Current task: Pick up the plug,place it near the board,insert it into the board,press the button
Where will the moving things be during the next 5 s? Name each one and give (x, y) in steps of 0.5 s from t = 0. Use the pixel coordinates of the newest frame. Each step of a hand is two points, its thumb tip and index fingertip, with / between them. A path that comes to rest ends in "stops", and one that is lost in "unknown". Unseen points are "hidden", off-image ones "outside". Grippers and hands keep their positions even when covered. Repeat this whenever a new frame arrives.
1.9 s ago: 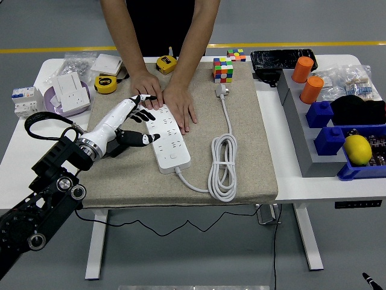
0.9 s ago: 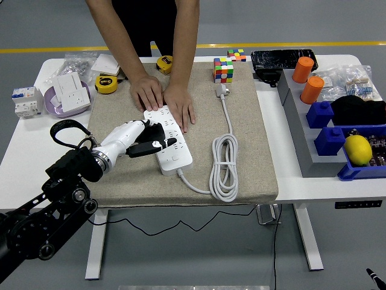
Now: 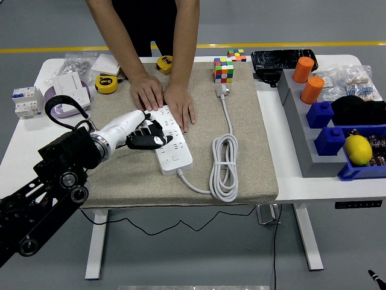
left robot hand: (171, 138)/(154, 120) (167, 162)/(176, 147) (170, 171)/(179, 156) (167, 173)/(177, 158) (166, 175)/(176, 159) (153, 117)/(164, 103) (90, 121)/(80, 98) (88, 161)/(88, 133) (104, 158)/(111, 136) (144, 153)/(154, 132) (162, 164)/(173, 148)
right robot hand: (381, 289)/(370, 271) (381, 289)/(370, 269) (381, 289)/(370, 269) (381, 289)/(370, 268) (381, 289)/(370, 269) (381, 289)/(370, 272) (383, 289)/(373, 272) (384, 289)/(376, 271) (385, 289)/(378, 268) (384, 285)/(379, 263) (381, 282)/(376, 261)

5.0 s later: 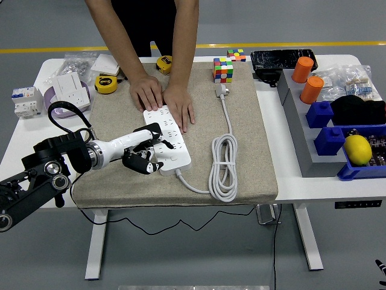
left robot hand: (162, 164)/(173, 148) (168, 170)/(178, 155) (165, 172)/(175, 158) (164, 172)/(173, 158) (165, 172)/(175, 157) (165, 173)/(175, 159) (166, 174)/(176, 159) (168, 127)/(176, 113) (168, 110)/(161, 85) (164, 140)/(157, 108) (156, 145)/(150, 120)

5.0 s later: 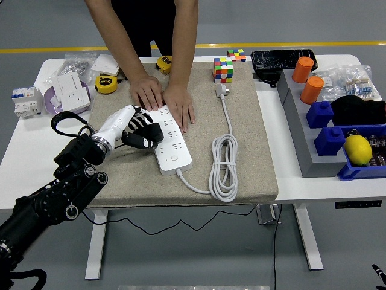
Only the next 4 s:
black power adapter plug: (148, 135) (150, 135) (150, 130) (144, 124) (124, 138) (117, 144) stops
left robot hand: (156, 145)/(150, 120) (159, 144)/(151, 122) (160, 137)/(149, 118) (153, 128)/(140, 111) (134, 139)/(122, 123) (109, 108)/(100, 99) (55, 85)/(37, 71) outside outside
right robot hand: (377, 288)/(373, 265) (378, 288)/(374, 267) (378, 288)/(374, 266) (378, 288)/(374, 266) (380, 289)/(373, 268) (381, 289)/(372, 269) (381, 289)/(371, 273) outside outside
human hand on the left: (162, 94)/(160, 107) (162, 94)/(160, 108) (162, 94)/(161, 108) (161, 94)/(160, 108) (157, 97)/(152, 108) (154, 95)/(146, 102) outside outside outside
human hand on the right: (164, 103)/(182, 132) (164, 103)/(182, 132) (164, 103)/(180, 129) (162, 103)/(176, 125) (155, 103)/(178, 124) (160, 46)/(175, 64) outside outside outside

